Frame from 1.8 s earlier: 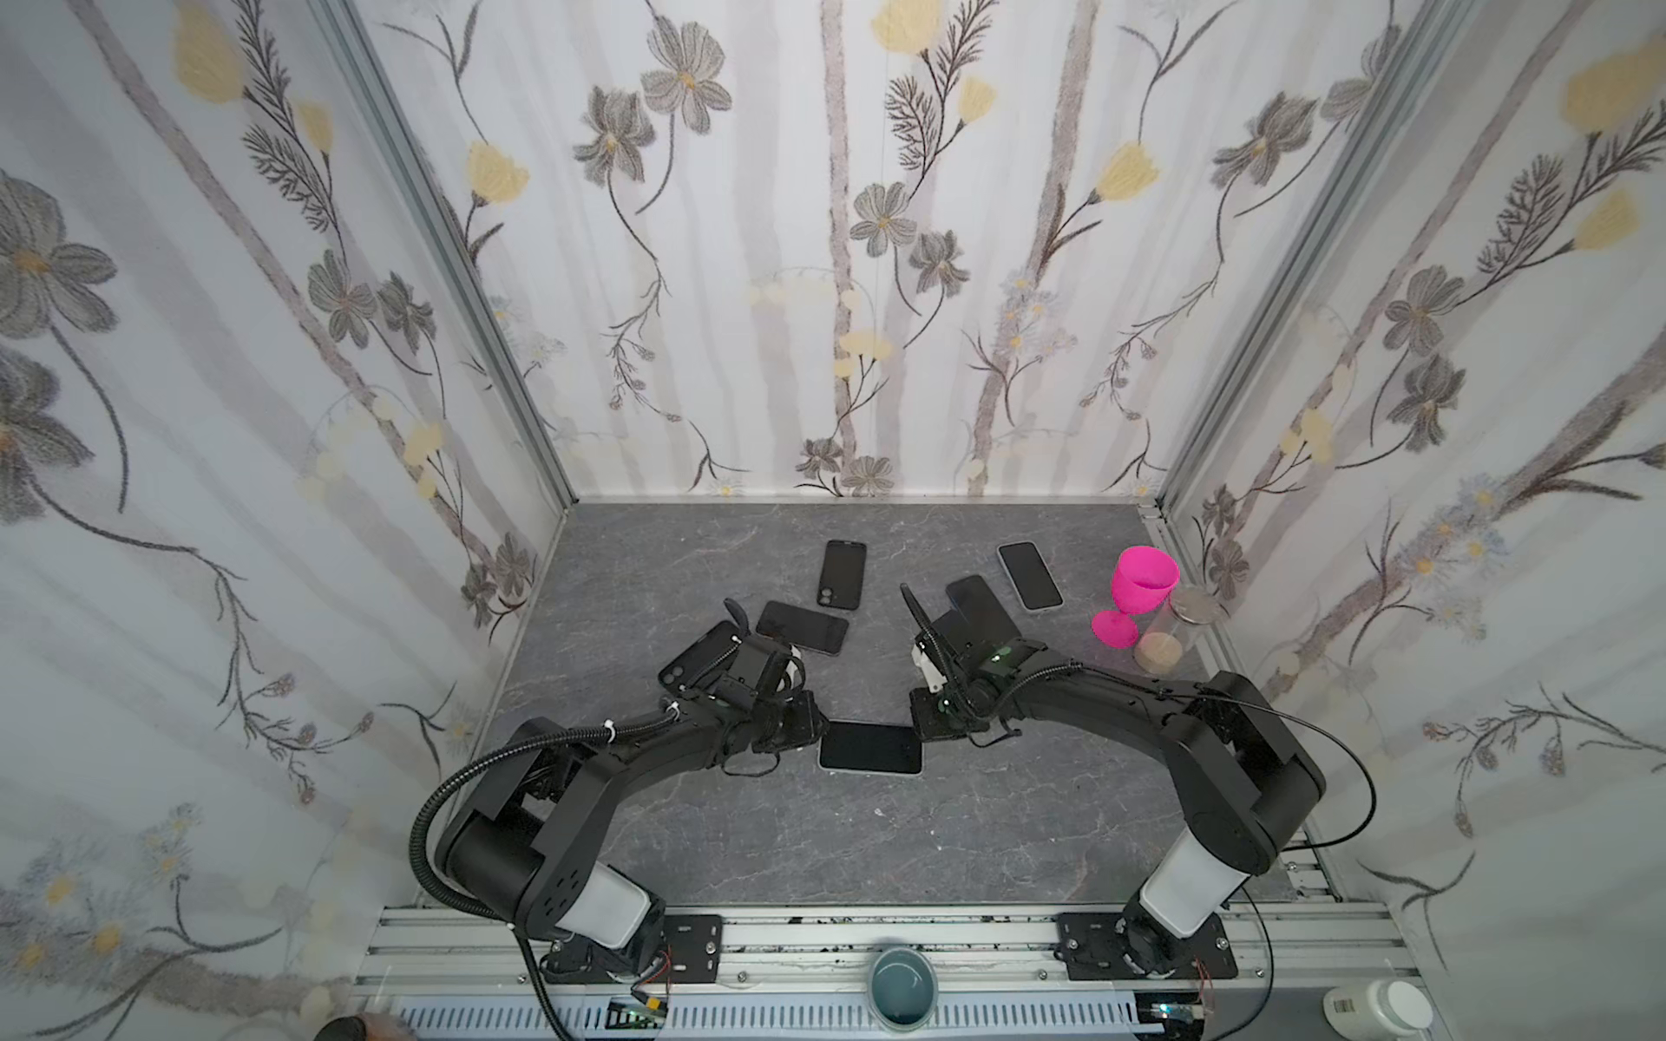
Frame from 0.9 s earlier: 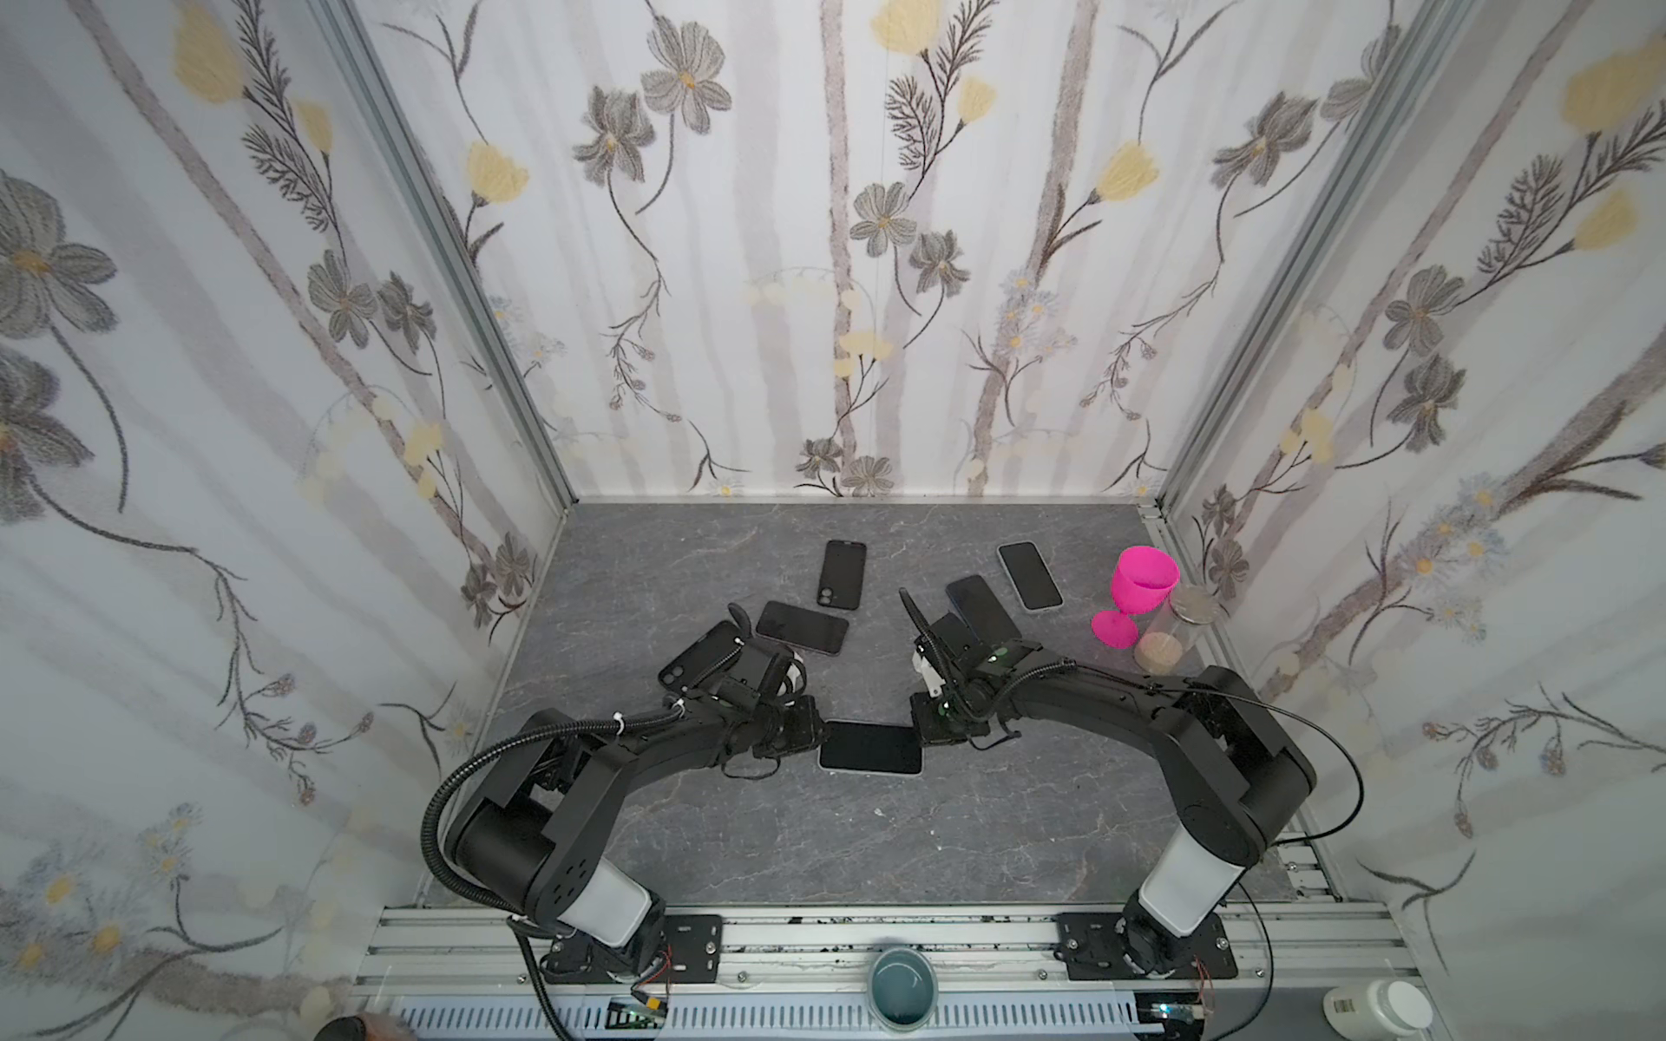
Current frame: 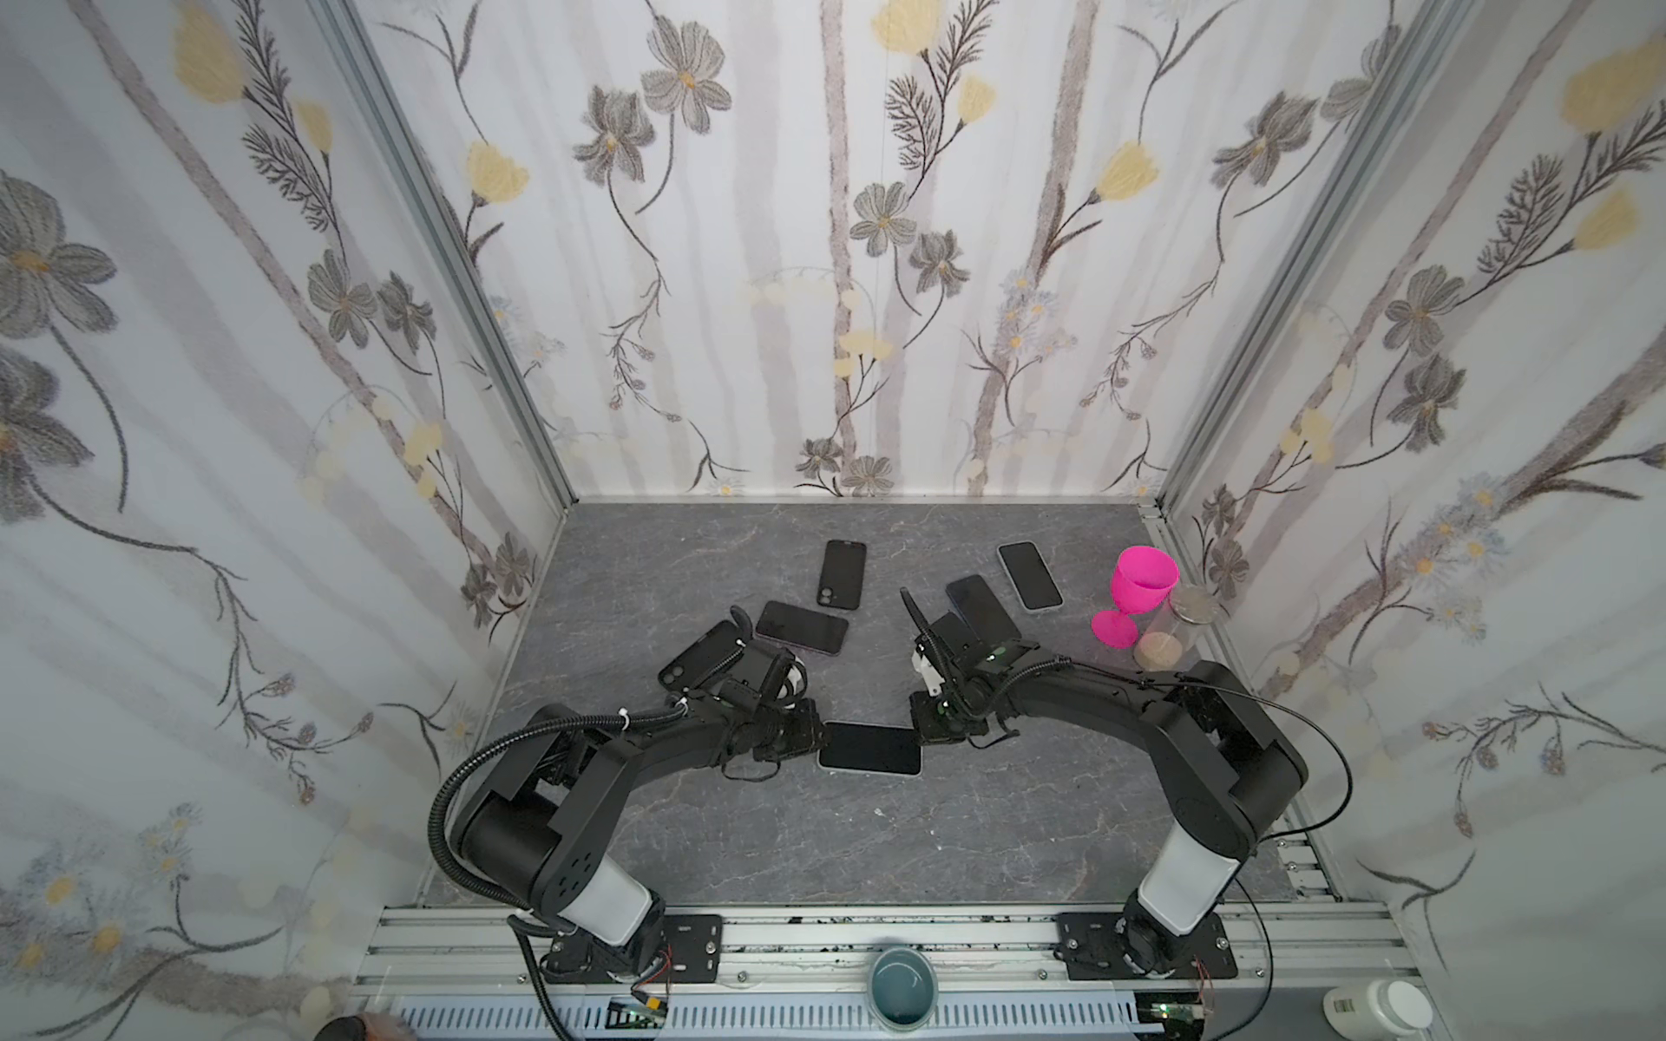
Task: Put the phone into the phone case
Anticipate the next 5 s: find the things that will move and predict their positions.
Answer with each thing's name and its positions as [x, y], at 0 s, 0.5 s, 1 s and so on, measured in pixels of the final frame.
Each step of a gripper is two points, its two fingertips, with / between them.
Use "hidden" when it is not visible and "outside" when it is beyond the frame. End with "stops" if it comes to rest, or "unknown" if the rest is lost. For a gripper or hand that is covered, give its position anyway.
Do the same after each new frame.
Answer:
phone in pale case: [869, 747] [869, 747] [869, 747] [869, 747] [869, 747] [871, 744] [873, 741] [881, 729] [910, 671] [917, 601] [919, 583]
robot's left gripper: [819, 740]/[829, 737] [820, 711]/[830, 709] [767, 635]/[807, 647] [754, 665]/[810, 703] [755, 664]/[811, 702] [754, 664]/[810, 702] [751, 661]/[808, 698] stops
robot's right gripper: [921, 741]/[924, 741] [910, 704]/[916, 703] [875, 677]/[909, 631] [874, 749]/[887, 684] [869, 790]/[875, 727] [868, 782]/[873, 728] [871, 770]/[876, 733] [879, 752]/[889, 715] [899, 678]/[923, 653] [898, 601]/[929, 587] [890, 570]/[933, 557]

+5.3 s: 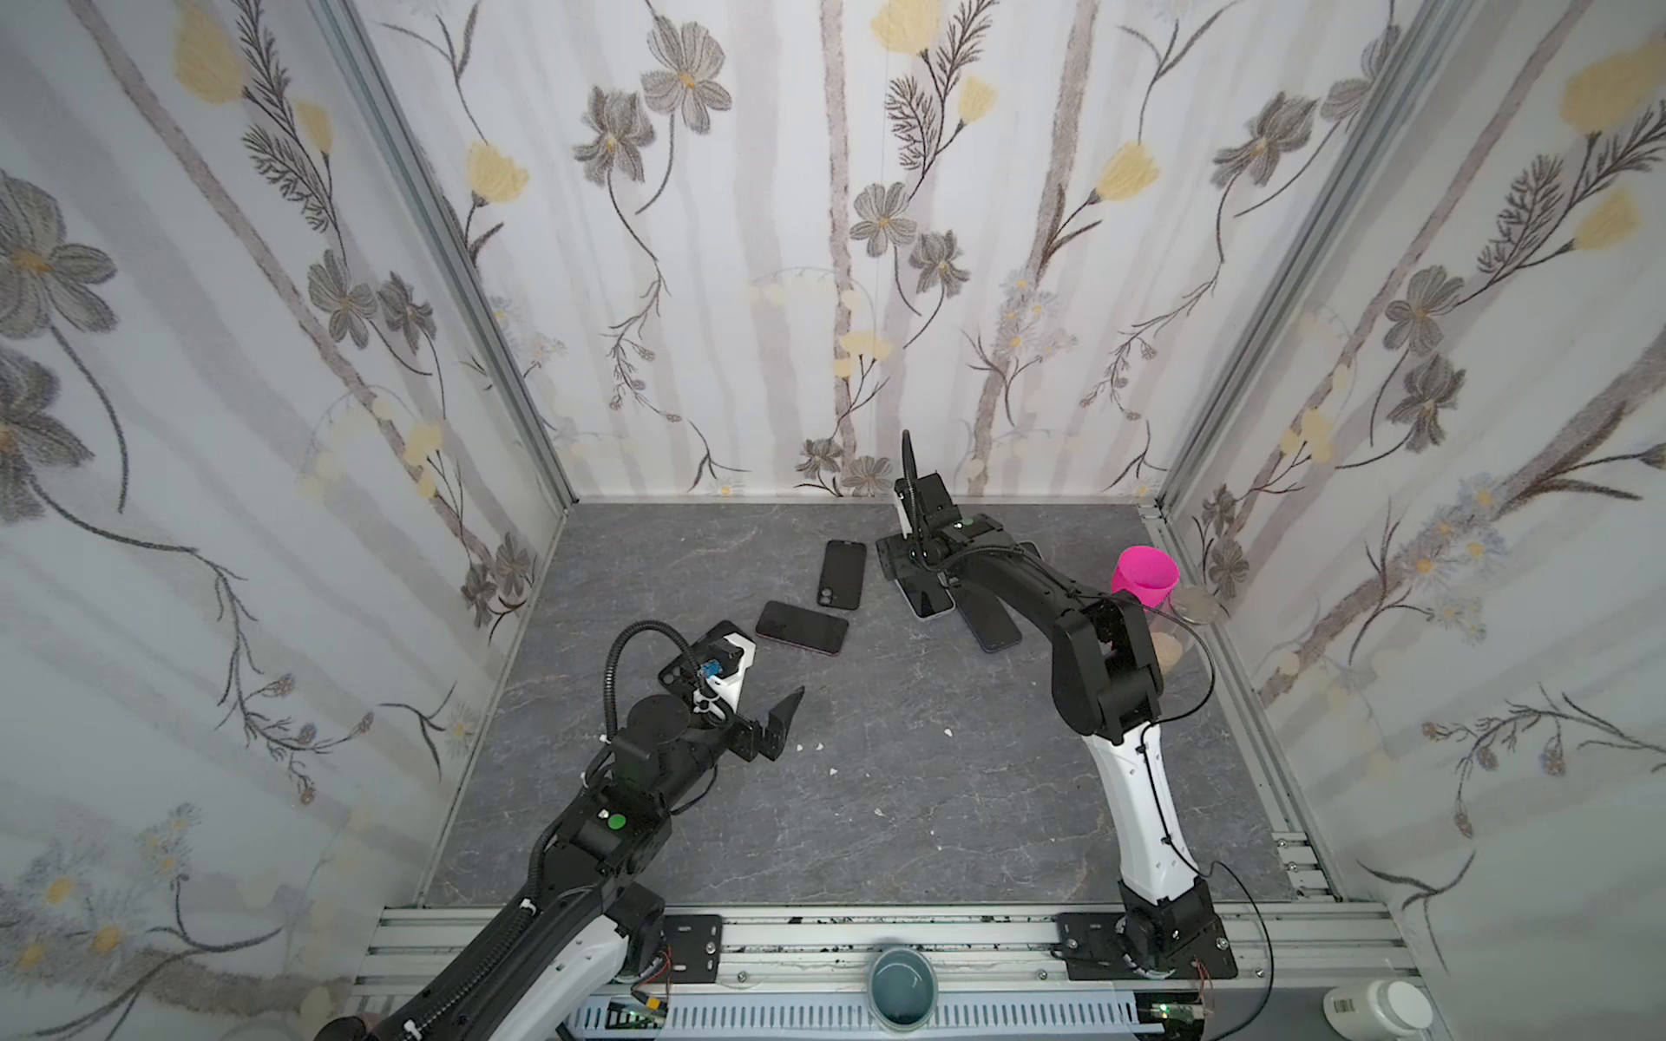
dark phone with blue edge: [981, 612] [981, 612] [981, 612] [981, 612] [981, 612] [987, 619] [999, 626] [986, 606] [956, 591] [939, 601] [924, 617]
robot's left gripper: [740, 654]/[800, 689] [732, 635]/[796, 652] [764, 624]/[819, 621] [767, 640]/[818, 630] [766, 645]/[816, 634] [765, 648]/[816, 637] [770, 645]/[820, 635] [785, 621]/[834, 614] [802, 575]/[851, 577] [814, 580]/[860, 587] [827, 593]/[860, 596]
robot's right gripper: [887, 556]/[931, 545] [937, 570]/[987, 560] [975, 614]/[1026, 603] [974, 628]/[1021, 616] [969, 625]/[1007, 614] [974, 625]/[1005, 616] [988, 641]/[1022, 632] [981, 623]/[1014, 609] [947, 610]/[976, 584] [938, 626]/[963, 596] [924, 642]/[944, 607]

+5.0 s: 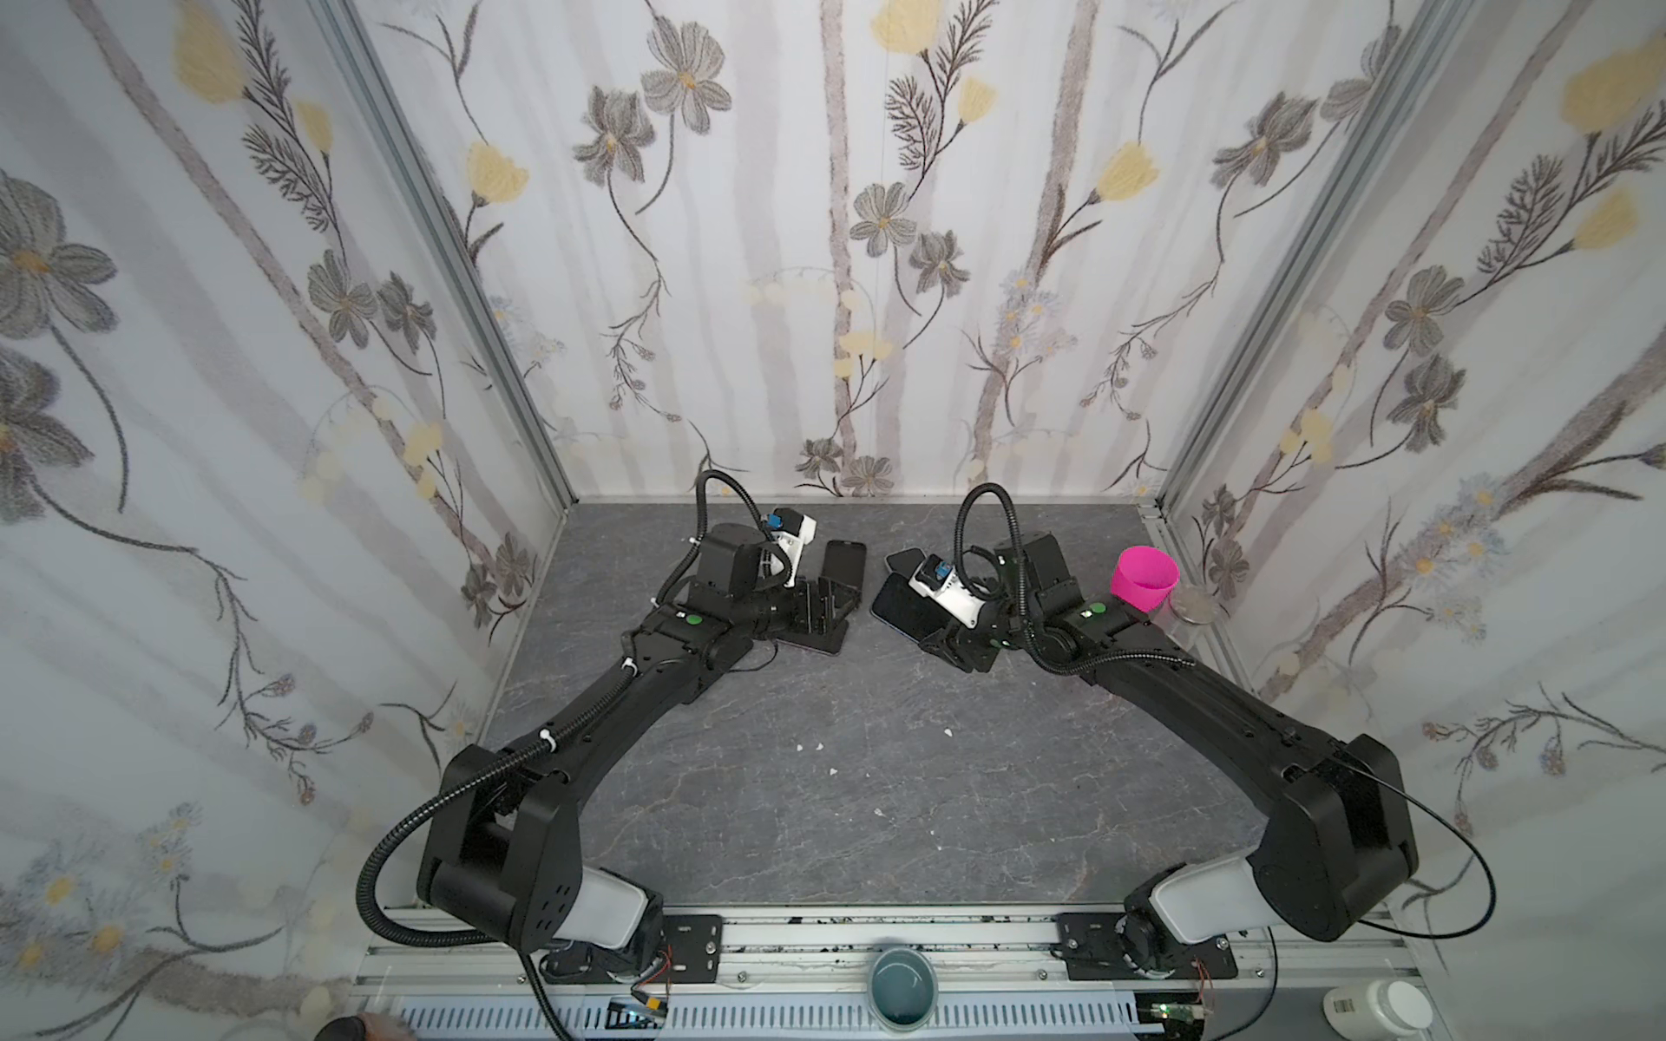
dark phone with blue edge: [924, 617] [914, 617] [914, 617] [898, 601] [866, 567] [852, 565] [843, 567] [838, 573] [833, 578] [856, 552] [880, 526]
robot's left gripper: [827, 593]/[860, 596] [861, 605]/[873, 604] [873, 603]/[875, 603] [859, 593]/[860, 593] [812, 565]/[812, 565] [791, 573]/[791, 575] [786, 579]/[786, 580] [782, 583]/[782, 585] [779, 588]/[779, 590] [748, 556]/[763, 590] [698, 560]/[733, 547]
robot's right gripper: [924, 642]/[944, 607] [910, 645]/[927, 607] [910, 642]/[928, 605] [903, 613]/[935, 558] [938, 529]/[990, 486] [934, 528]/[951, 496] [897, 554]/[901, 523] [885, 570]/[886, 548] [876, 578]/[876, 574] [882, 566]/[882, 563] [907, 535]/[909, 533]

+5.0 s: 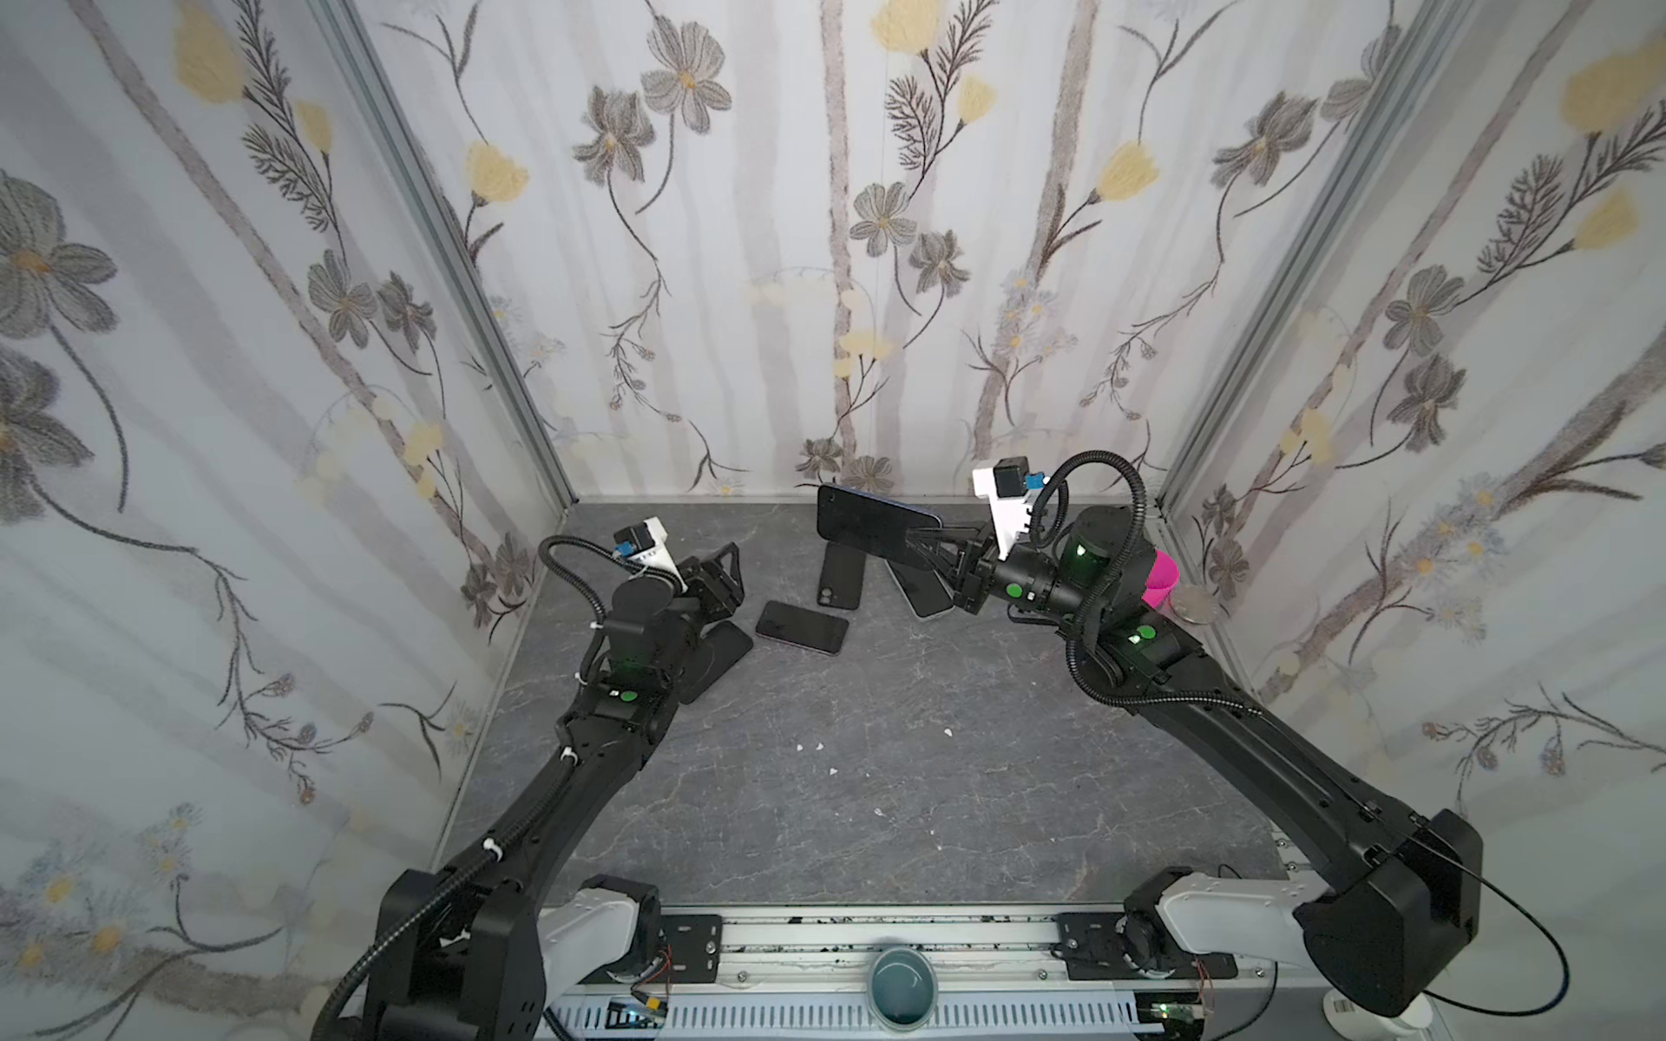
dark phone with blue edge: [880, 526] [885, 529] [889, 534] [891, 539] [894, 539] [897, 539] [909, 535] [930, 528] [1000, 531] [972, 632] [940, 710]
black phone case: [703, 658] [704, 662] [704, 665] [710, 672] [748, 700] [786, 728] [850, 740] [890, 747] [903, 750] stops
robot's left gripper: [698, 560]/[733, 547] [716, 619]/[748, 605] [729, 643]/[761, 632] [734, 655]/[766, 647] [766, 673]/[798, 670] [818, 715]/[848, 720] [888, 741]/[913, 754] [937, 763]/[955, 786] [880, 734]/[905, 751] [838, 737]/[862, 739] [841, 748]/[860, 747]
robot's right gripper: [907, 535]/[909, 533] [914, 535]/[916, 534] [916, 542]/[918, 540] [917, 547]/[919, 545] [918, 549]/[920, 547] [924, 549]/[926, 547] [934, 546]/[936, 544] [946, 541]/[948, 539] [1038, 523]/[1041, 523] [986, 638]/[989, 638] [954, 707]/[956, 707]

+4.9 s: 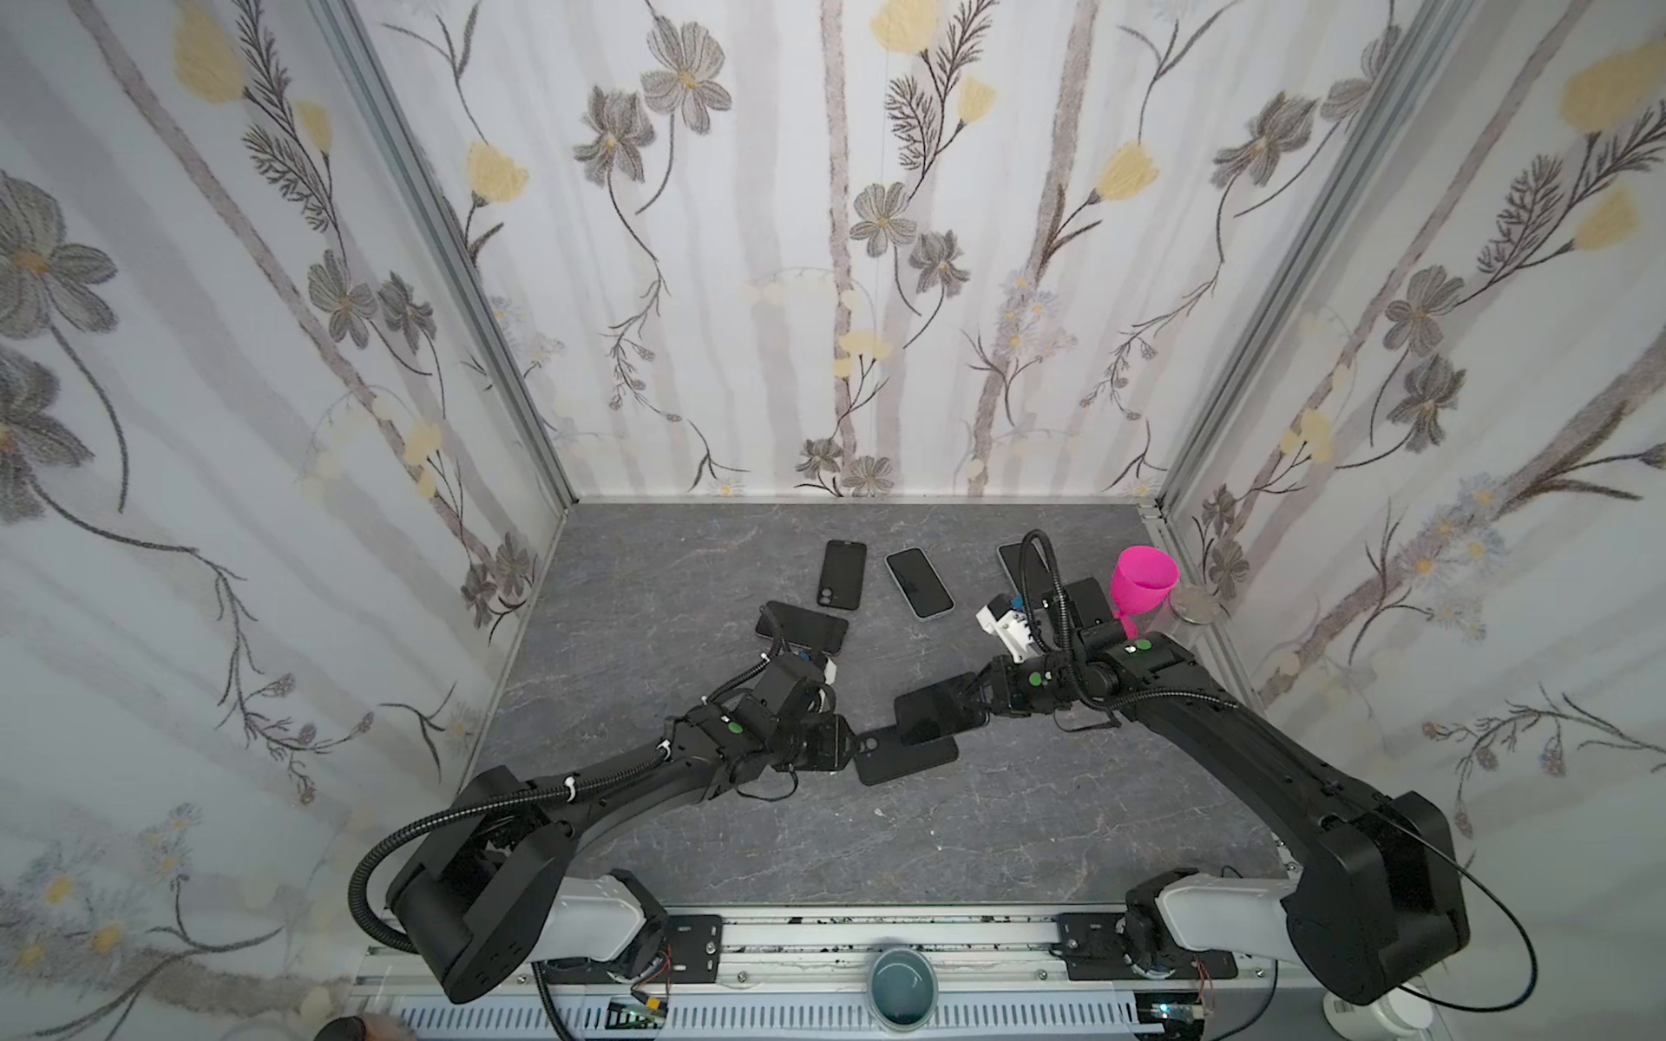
dark phone with blue edge: [945, 705] [921, 731] [921, 734] [927, 734] [923, 738] [922, 743] [924, 750] [928, 753] stops
black phone case: [903, 750] [906, 750] [908, 752] [916, 755] [918, 755] [921, 759] [924, 765] stops
robot's left gripper: [839, 746]/[859, 746] [848, 753]/[866, 752] [855, 756]/[874, 755] [866, 745]/[886, 743] [863, 756]/[883, 753] [870, 759]/[890, 756] [872, 761]/[893, 757] [884, 765]/[903, 761] [873, 747]/[892, 742] [871, 782]/[889, 776] [875, 781]/[893, 774]
robot's right gripper: [959, 699]/[962, 699] [941, 718]/[943, 718] [941, 721]/[943, 721] [944, 722]/[946, 722] [943, 725]/[945, 726] [942, 737]/[943, 738] [946, 742]/[948, 744] [952, 751]/[953, 752] stops

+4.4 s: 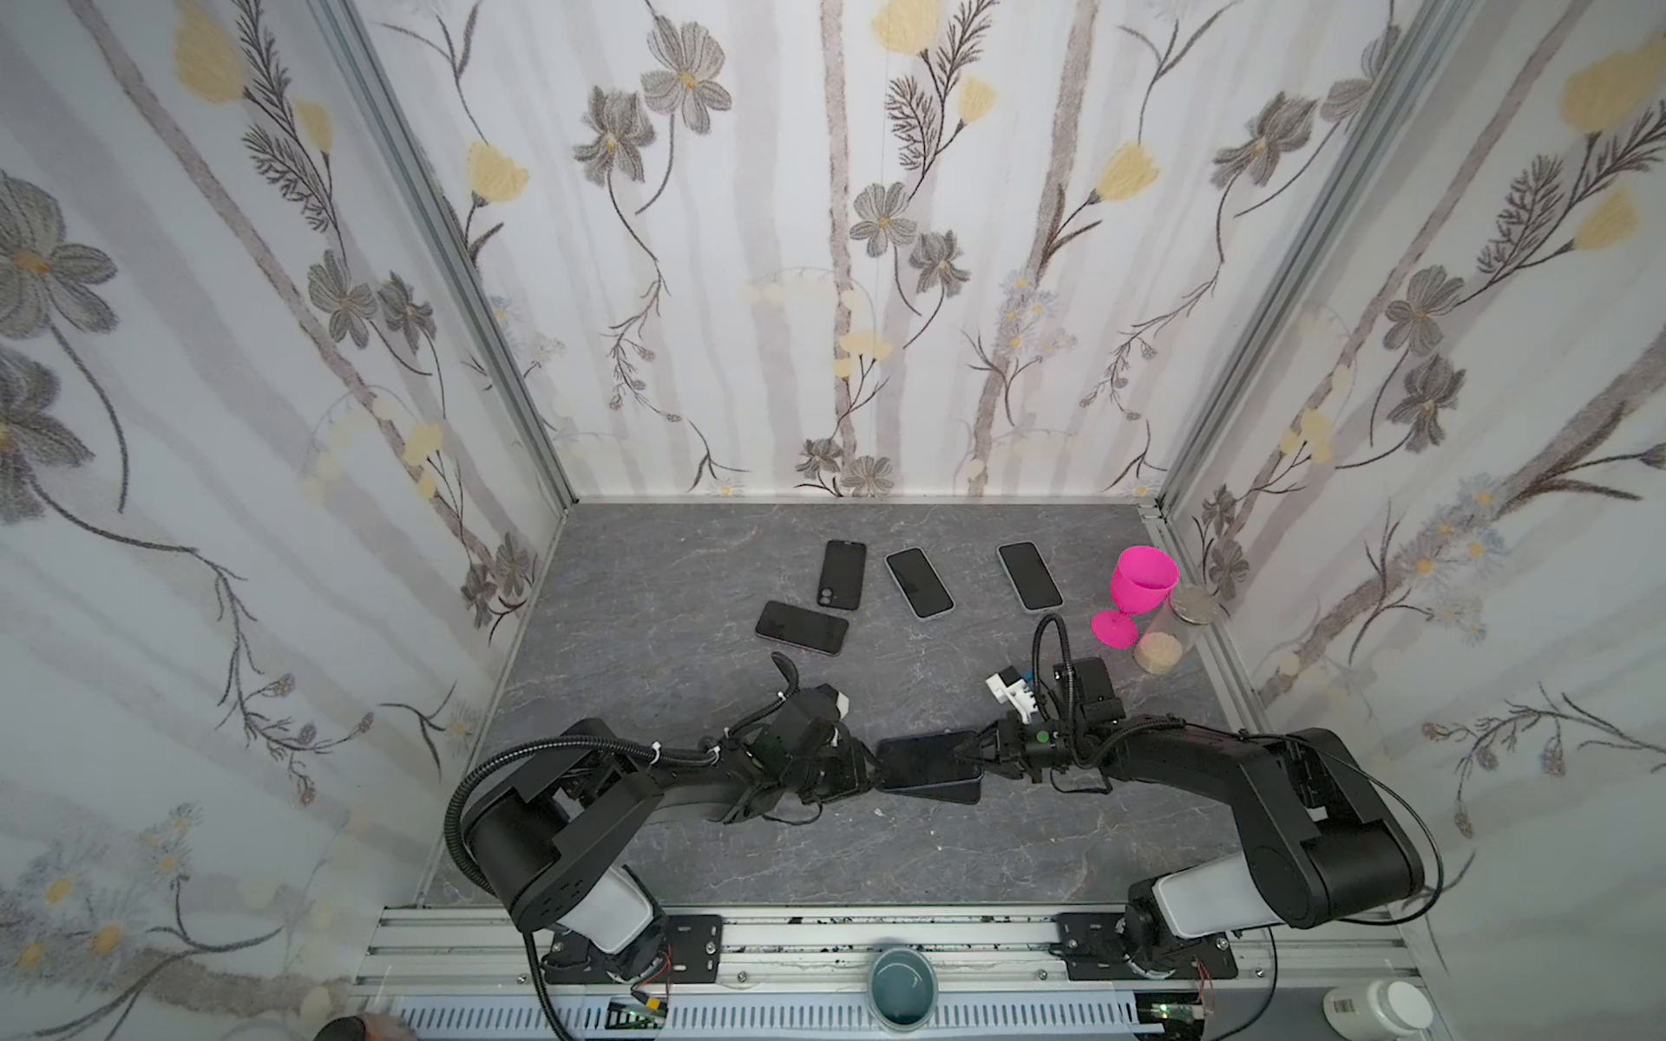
dark phone with blue edge: [929, 760] [932, 760] [935, 760] [937, 760] [939, 758] [940, 757] [940, 757] [940, 757] [929, 757] [907, 751] [898, 747]
black phone case: [929, 776] [932, 771] [935, 766] [937, 762] [939, 761] [940, 760] [940, 760] [940, 760] [929, 758] [907, 751] [898, 747]
robot's left gripper: [867, 779]/[886, 773] [875, 783]/[893, 776] [868, 769]/[887, 763] [866, 767]/[886, 762] [864, 765]/[884, 760] [876, 764]/[897, 762] [880, 767]/[899, 765] [857, 762]/[878, 759] [874, 766]/[895, 764] [843, 760]/[863, 757] [841, 757]/[860, 754]
robot's right gripper: [958, 759]/[959, 760] [956, 759]/[957, 760] [957, 760]/[958, 761] [967, 755]/[976, 760] [979, 744]/[995, 751] [992, 756]/[998, 758] [974, 768]/[977, 769] [965, 738]/[975, 741] [979, 764]/[989, 766] [943, 747]/[951, 749] [952, 755]/[958, 756]

